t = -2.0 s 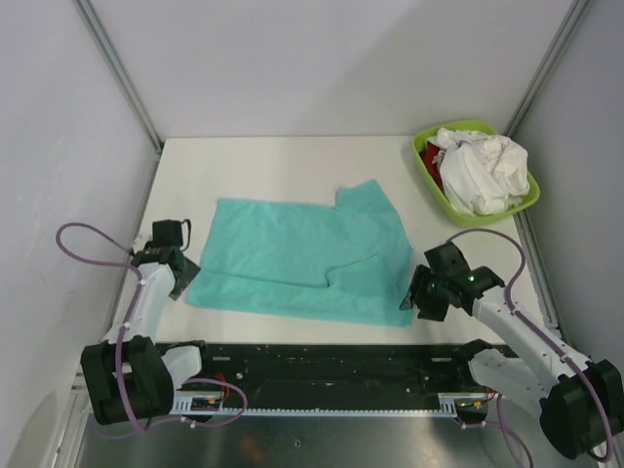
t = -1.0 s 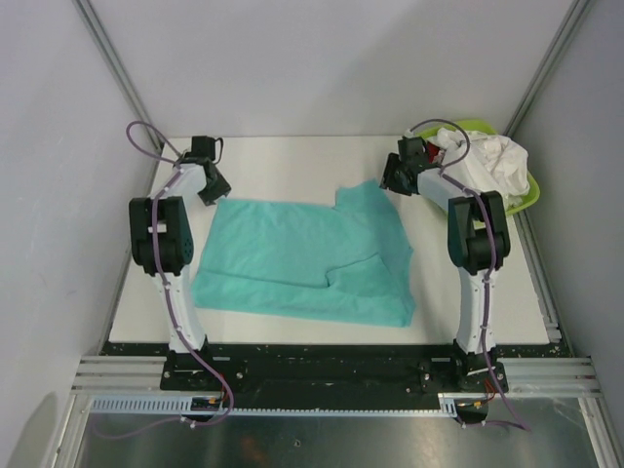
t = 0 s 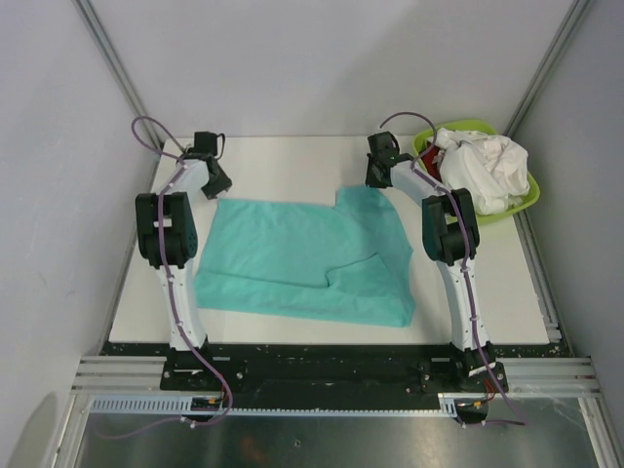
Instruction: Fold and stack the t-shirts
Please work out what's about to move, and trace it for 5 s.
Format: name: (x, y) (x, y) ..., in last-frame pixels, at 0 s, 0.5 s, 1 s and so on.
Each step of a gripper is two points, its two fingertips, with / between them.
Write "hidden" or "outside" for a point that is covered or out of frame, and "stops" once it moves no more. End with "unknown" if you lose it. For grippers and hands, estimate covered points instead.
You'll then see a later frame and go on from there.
teal t-shirt: (309, 259) (309, 259) (309, 259) (309, 258) (308, 256) (305, 267) (303, 273) stops
robot's left gripper: (217, 196)/(225, 191) (219, 197)/(223, 194) (218, 202)/(222, 200) (220, 201)/(220, 201) (217, 192)/(217, 192) (214, 217)/(214, 217) (208, 228)/(209, 227) (200, 231)/(209, 225) (206, 240)/(212, 235) (209, 241)/(210, 240) (205, 235)/(205, 235)
robot's right gripper: (374, 185)/(375, 186) (375, 187)/(375, 187) (376, 184)/(377, 184) (379, 174)/(379, 174) (386, 183)/(386, 183) (381, 222)/(381, 222) (384, 255)/(384, 255) stops

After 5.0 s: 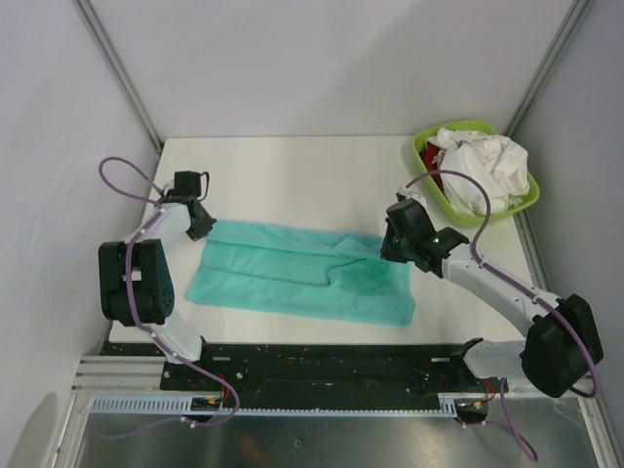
robot's left gripper: (205, 234)/(205, 234) (202, 238)/(202, 238) (202, 250)/(202, 250) (199, 250)/(199, 250) (200, 255)/(200, 255) (196, 253)/(209, 244) (254, 232)/(266, 228) stops
robot's right gripper: (383, 252)/(383, 252) (384, 269)/(384, 269) (388, 273)/(388, 273) (385, 278)/(385, 278) (386, 289)/(386, 289) (378, 277)/(389, 279) (360, 264)/(367, 265) (341, 291)/(349, 290) (352, 282)/(359, 282) (362, 274)/(368, 275) (343, 299)/(349, 298)

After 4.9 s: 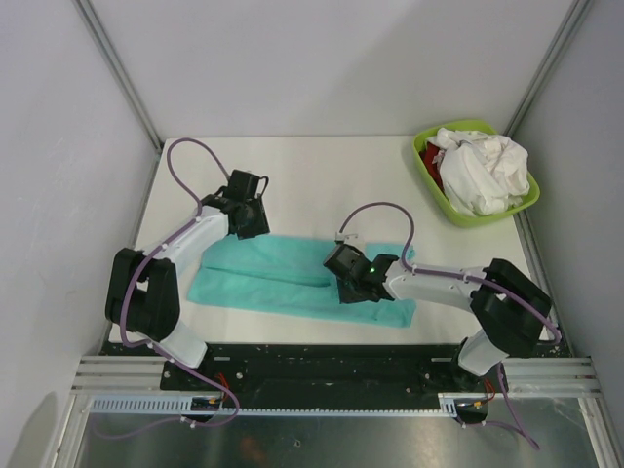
teal t-shirt: (304, 278) (304, 278) (304, 278) (304, 278) (298, 263) (288, 240) (284, 230) stops
robot's left gripper: (256, 235)/(266, 232) (255, 233)/(266, 230) (256, 229)/(267, 227) (256, 229)/(267, 226) (256, 230)/(267, 228) (256, 241)/(267, 239) (255, 261)/(261, 259) (251, 261)/(258, 260) (251, 267)/(257, 265) (254, 276)/(263, 274) (254, 287)/(264, 287)
robot's right gripper: (343, 296)/(349, 295) (346, 296)/(353, 295) (381, 321)/(394, 324) (396, 314)/(408, 320) (389, 269)/(400, 275) (359, 175)/(377, 179) (369, 191)/(382, 195) (365, 192)/(375, 197) (369, 187)/(369, 187) (376, 174)/(376, 174) (381, 178)/(382, 178)

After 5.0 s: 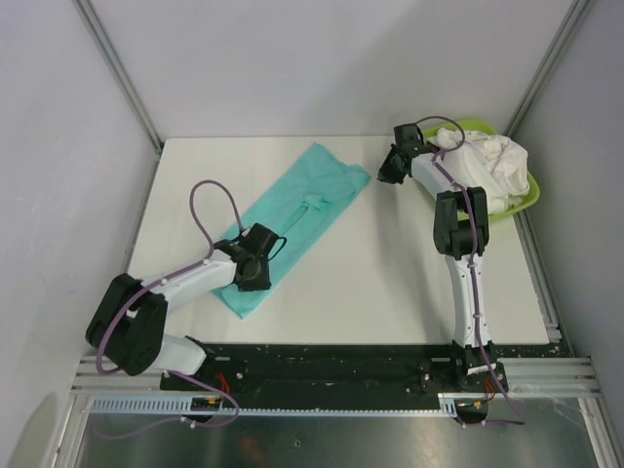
teal t-shirt: (288, 227) (288, 227) (288, 227) (288, 227) (291, 229) (297, 232) (306, 235) stops
robot's left gripper: (254, 288)/(263, 288) (262, 291)/(272, 291) (263, 292)/(272, 292) (268, 291)/(272, 292) (275, 291)/(275, 291) (300, 292)/(300, 292) (328, 294)/(328, 294) (330, 293)/(339, 295) (320, 294)/(333, 296) (310, 287)/(322, 289) (269, 283)/(281, 280)
robot's right gripper: (379, 179)/(381, 179) (369, 180)/(375, 184) (367, 199)/(373, 202) (367, 199)/(373, 202) (369, 200)/(375, 203) (372, 198)/(378, 201) (376, 199)/(382, 202) (377, 199)/(385, 204) (370, 206)/(379, 210) (357, 235)/(367, 238) (342, 289)/(352, 291)

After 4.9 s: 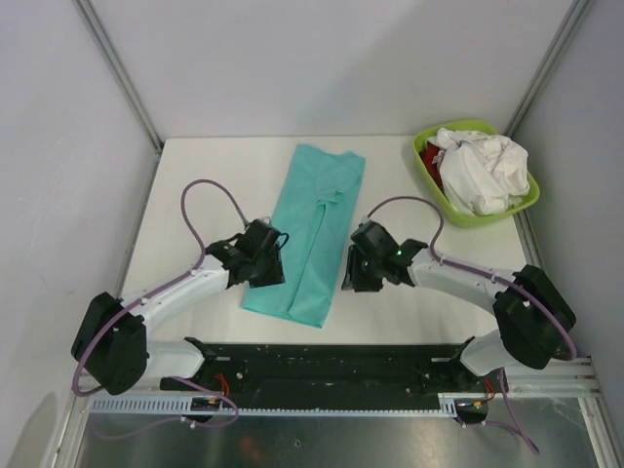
teal t-shirt: (306, 235) (306, 235) (306, 235) (308, 234) (317, 233) stops
robot's left gripper: (271, 282)/(283, 280) (253, 283)/(266, 279) (247, 283)/(260, 279) (251, 284)/(264, 281) (264, 295)/(277, 293) (262, 305)/(274, 303) stops
robot's right gripper: (343, 287)/(354, 289) (318, 319)/(327, 320) (312, 323)/(319, 324) (324, 321)/(324, 321) (351, 317)/(351, 317) (347, 311)/(358, 313) (350, 309)/(361, 311) (346, 311)/(356, 312) (349, 312)/(360, 314) (347, 311)/(357, 314) (344, 313)/(351, 315)

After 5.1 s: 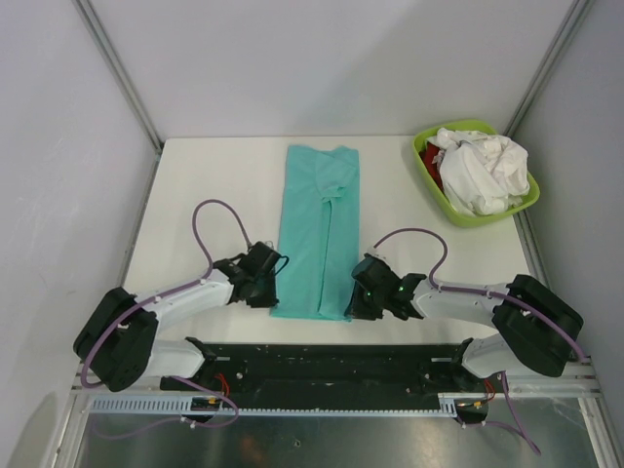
teal t-shirt: (319, 233) (327, 244) (329, 221) (330, 211) (330, 206) stops
robot's left gripper: (271, 305)/(275, 304) (284, 311)/(284, 311) (300, 257)/(300, 257) (297, 224)/(297, 224) (299, 210)/(299, 210) (296, 210)/(301, 209) (292, 210)/(296, 209) (302, 214)/(302, 214) (300, 205)/(300, 205) stops
robot's right gripper: (346, 314)/(350, 315) (360, 324)/(360, 324) (364, 261)/(364, 261) (363, 216)/(363, 216) (359, 206)/(359, 206) (364, 205)/(367, 206) (361, 204)/(368, 207) (345, 198)/(350, 199) (348, 197)/(354, 198) (357, 190)/(363, 191) (363, 201)/(367, 203)

